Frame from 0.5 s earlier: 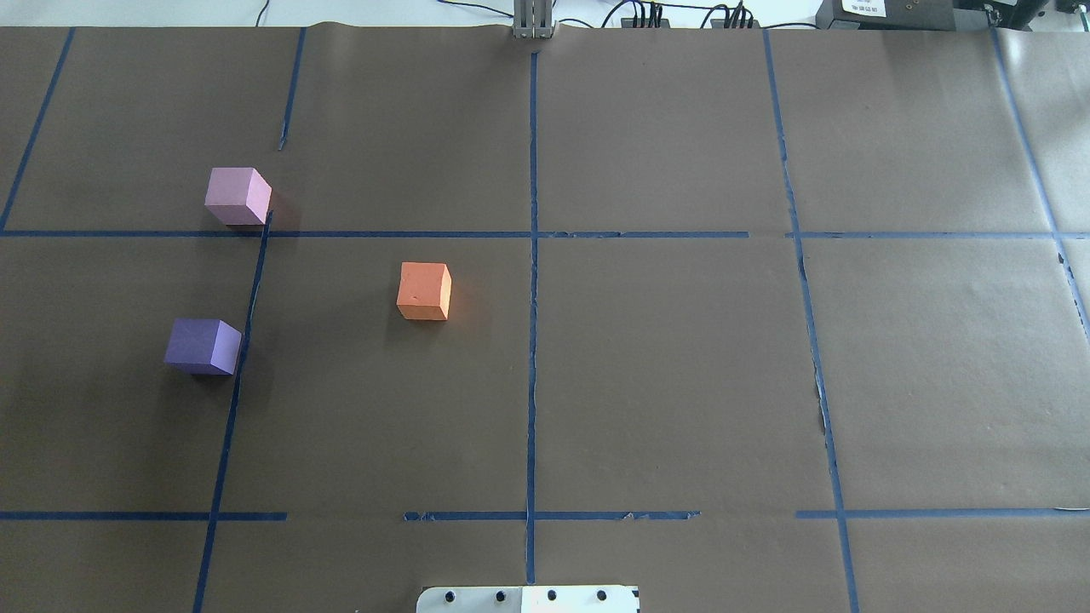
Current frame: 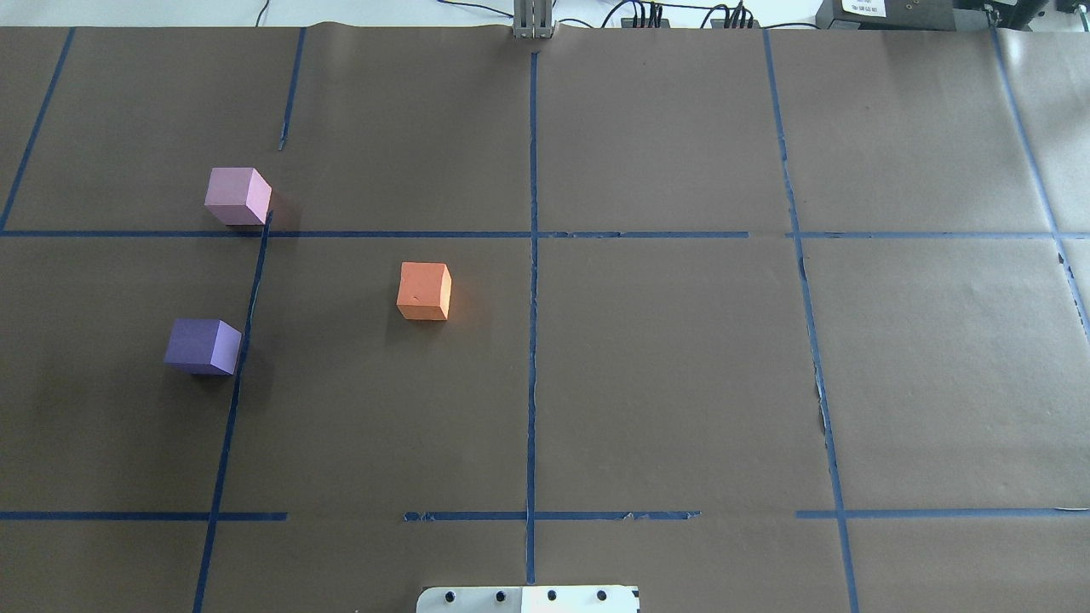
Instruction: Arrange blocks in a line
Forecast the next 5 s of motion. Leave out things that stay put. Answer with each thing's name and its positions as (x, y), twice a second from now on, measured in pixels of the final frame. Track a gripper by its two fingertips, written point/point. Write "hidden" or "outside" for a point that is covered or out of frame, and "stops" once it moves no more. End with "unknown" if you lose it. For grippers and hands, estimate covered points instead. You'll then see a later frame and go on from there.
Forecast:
orange block: (424, 291) (424, 291) (424, 291) (424, 291) (424, 291) (423, 290) (421, 290) (364, 263) (250, 245) (213, 251) (214, 256)
robot's left gripper: outside outside (112, 146)/(175, 153) (313, 213)/(377, 215) (382, 261)/(444, 262) (390, 289)/(450, 291) (397, 297)/(449, 299) (350, 267)/(384, 268) (218, 243)/(253, 247) (199, 254)/(234, 259) (181, 253)/(239, 261)

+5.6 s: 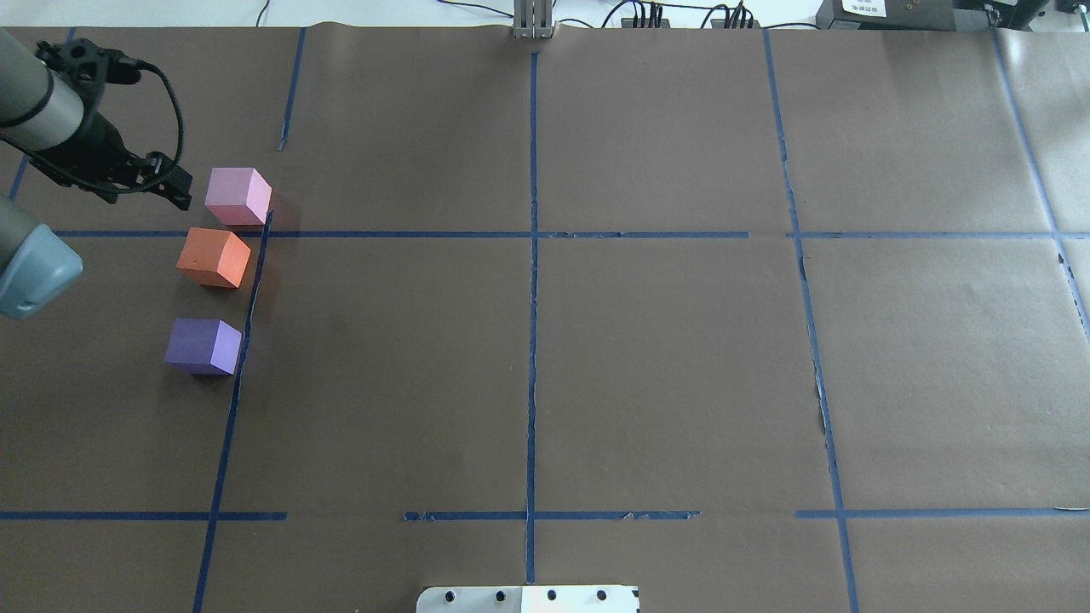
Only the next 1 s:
robot's left gripper: (114, 194)/(181, 203) outside outside

